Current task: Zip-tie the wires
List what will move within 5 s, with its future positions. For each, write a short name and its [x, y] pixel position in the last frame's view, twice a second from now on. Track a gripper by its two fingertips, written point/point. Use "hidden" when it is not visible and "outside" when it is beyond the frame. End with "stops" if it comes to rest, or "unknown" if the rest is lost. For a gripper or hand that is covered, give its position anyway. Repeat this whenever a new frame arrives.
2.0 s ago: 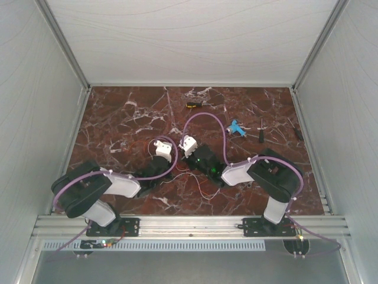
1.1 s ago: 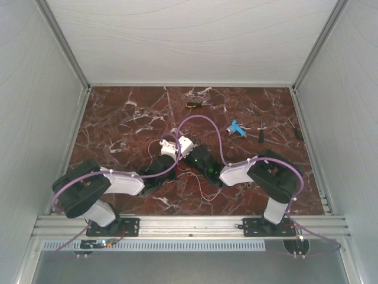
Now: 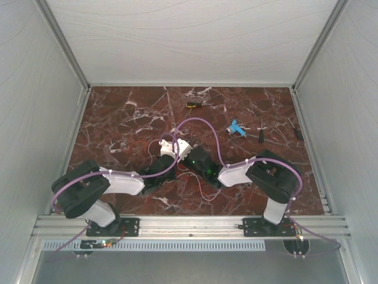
robot's left gripper: [175, 167]/[175, 167] [174, 168]/[174, 168] [175, 168]/[175, 168] [176, 167]/[176, 167] [172, 159]/[173, 159] [174, 154]/[175, 154] [173, 152]/[174, 152] [172, 148]/[174, 149] [171, 147]/[172, 147] [151, 150]/[168, 149] [140, 163]/[159, 155]
robot's right gripper: [183, 154]/[183, 153] [185, 155]/[186, 154] [185, 156]/[185, 155] [185, 156]/[185, 155] [187, 156]/[187, 155] [187, 156]/[188, 155] [188, 158]/[188, 157] [188, 159]/[189, 158] [188, 159]/[189, 159] [190, 157]/[190, 156] [203, 158]/[204, 158]

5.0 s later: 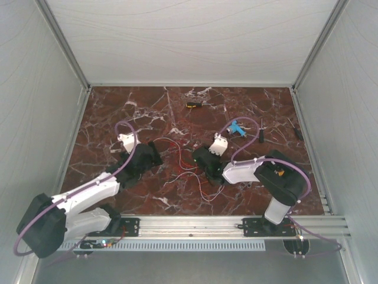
bundle of red and white wires: [180, 164] [179, 164] [177, 164] [171, 163] [171, 163] [170, 163] [170, 164] [171, 164] [173, 165] [175, 167] [176, 169]
black zip tie: [177, 155] [176, 156] [173, 159] [164, 165] [163, 165] [162, 165] [165, 164] [168, 162] [176, 162] [182, 163] [183, 167]
robot's left gripper: [140, 162]/[159, 155] [147, 166]/[162, 158] [149, 174]/[159, 166] [149, 179]/[158, 172] [147, 174]/[150, 170] [148, 171]/[151, 168] [157, 165]/[160, 163] [166, 156]/[167, 155] [173, 151]/[173, 150] [174, 159]/[175, 159] [181, 161]/[181, 161]
robot's right gripper: [203, 158]/[203, 158] [206, 155]/[206, 156] [197, 160]/[198, 161] [186, 161]/[187, 162] [185, 161]/[186, 162] [184, 161]/[185, 161] [184, 161]/[184, 161] [184, 161]/[185, 161] [191, 161]/[192, 161] [190, 160]/[191, 160] [186, 159]/[186, 158]

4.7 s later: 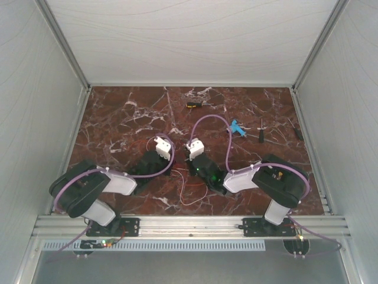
black zip tie: [181, 165] [183, 167] [185, 169] [185, 170] [188, 167] [190, 164] [193, 155] [193, 152] [188, 155] [182, 159] [181, 159]
robot's left gripper: [176, 160]/[176, 161] [182, 164]/[182, 164] [185, 174]/[185, 175] [184, 176]/[184, 176] [183, 179]/[184, 179] [185, 162]/[185, 162] [184, 153]/[184, 154] [189, 152]/[189, 152] [186, 151]/[186, 151] [178, 158]/[178, 158] [182, 156]/[182, 156]
robot's right gripper: [187, 160]/[188, 159] [186, 160]/[187, 160] [188, 163]/[188, 162] [188, 163]/[188, 163] [187, 165]/[188, 164] [199, 167]/[199, 167] [196, 155]/[197, 155] [194, 151]/[195, 151] [188, 157]/[188, 156] [180, 160]/[181, 159] [176, 165]/[176, 164]

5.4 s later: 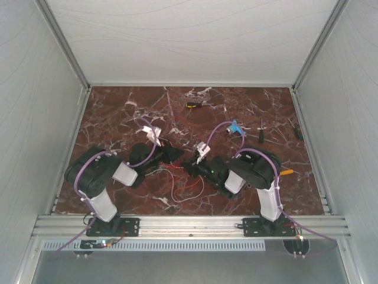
black zip tie: [180, 160] [184, 157] [180, 154] [176, 154] [170, 154] [168, 153] [168, 152] [169, 151] [170, 151] [172, 152] [174, 152]
robot's left gripper: [184, 151]/[184, 151] [191, 149]/[191, 149] [164, 137]/[183, 140] [133, 150]/[152, 142] [146, 173]/[156, 165] [152, 161]/[155, 158] [152, 156]/[155, 152] [153, 149]/[155, 146] [154, 146]/[155, 145] [156, 145]/[156, 145] [166, 146]/[166, 146]
robot's right gripper: [181, 163]/[181, 163] [189, 158]/[189, 157] [191, 155]/[192, 155] [193, 153]/[194, 153] [186, 152]/[187, 153] [186, 152]/[186, 153] [186, 152]/[186, 152] [186, 151]/[186, 151] [184, 150]/[185, 151] [184, 150]/[185, 151] [188, 152]/[189, 152]

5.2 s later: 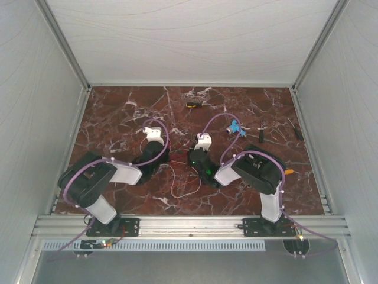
robot's left gripper: [168, 149]/[168, 149] [148, 151]/[164, 147] [137, 162]/[146, 154] [143, 158]/[150, 151] [144, 154]/[152, 148] [147, 156]/[153, 149] [147, 153]/[150, 149] [148, 150]/[148, 150] [149, 150]/[149, 150] [154, 146]/[154, 146] [142, 145]/[156, 139]
robot's right gripper: [189, 152]/[190, 152] [189, 151]/[189, 151] [183, 151]/[184, 152] [190, 148]/[195, 153] [199, 153]/[208, 154] [196, 152]/[206, 152] [196, 151]/[204, 152] [192, 153]/[200, 154] [187, 156]/[191, 157] stops

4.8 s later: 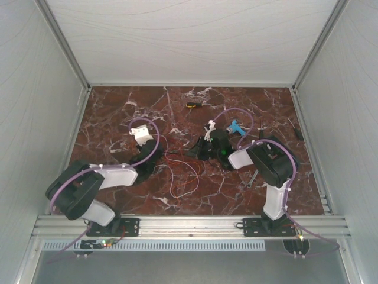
robot's left gripper: [155, 145]/[156, 145] [138, 152]/[148, 144] [144, 152]/[151, 146] [143, 149]/[150, 143] [145, 149]/[150, 145] [139, 151]/[146, 145] [139, 147]/[146, 142] [141, 146]/[147, 142] [145, 142]/[145, 141] [151, 142]/[151, 142] [159, 140]/[159, 140]
robot's right gripper: [186, 154]/[187, 154] [188, 155]/[189, 155] [189, 154]/[189, 154] [189, 154]/[189, 154] [188, 153]/[189, 153] [188, 152]/[189, 153] [187, 152]/[188, 152] [187, 151]/[187, 152] [187, 151]/[187, 152] [188, 151]/[188, 151] [190, 148]/[193, 149]

